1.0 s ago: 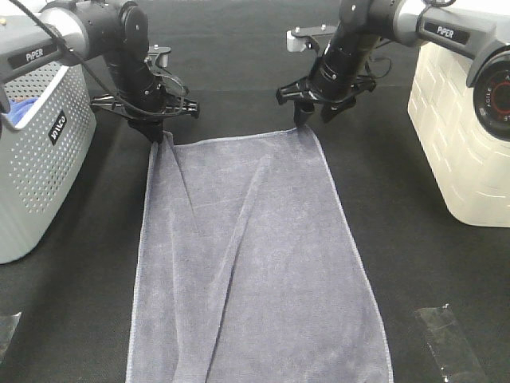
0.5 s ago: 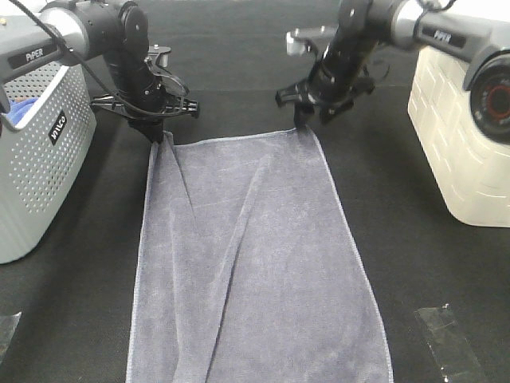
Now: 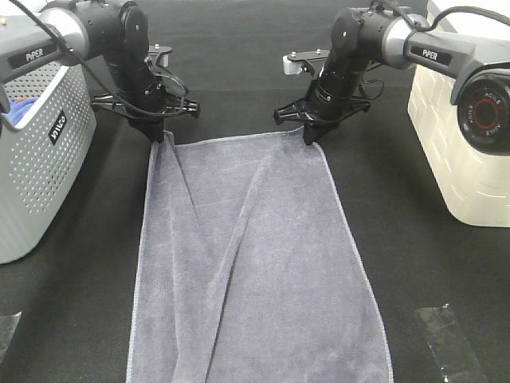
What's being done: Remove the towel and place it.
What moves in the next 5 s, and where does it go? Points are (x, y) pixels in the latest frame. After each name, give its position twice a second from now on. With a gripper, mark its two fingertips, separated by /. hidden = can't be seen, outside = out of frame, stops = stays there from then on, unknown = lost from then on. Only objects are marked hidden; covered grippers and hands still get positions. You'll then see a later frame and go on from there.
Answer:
grey towel: (252, 266) (256, 253) (260, 235) (263, 229) (262, 236) (261, 242) stops
left gripper: (156, 142)/(161, 141) (163, 122)/(168, 121) (180, 74)/(184, 73) (191, 54)/(196, 54) (191, 71)/(202, 70) (190, 85)/(209, 84) (179, 49)/(203, 49) (165, 17)/(188, 19) outside outside outside
right gripper: (307, 144)/(311, 144) (333, 109)/(338, 109) (352, 65)/(357, 65) (354, 51)/(359, 51) (345, 69)/(354, 67) (337, 81)/(353, 76) (337, 58)/(356, 52) outside outside outside outside

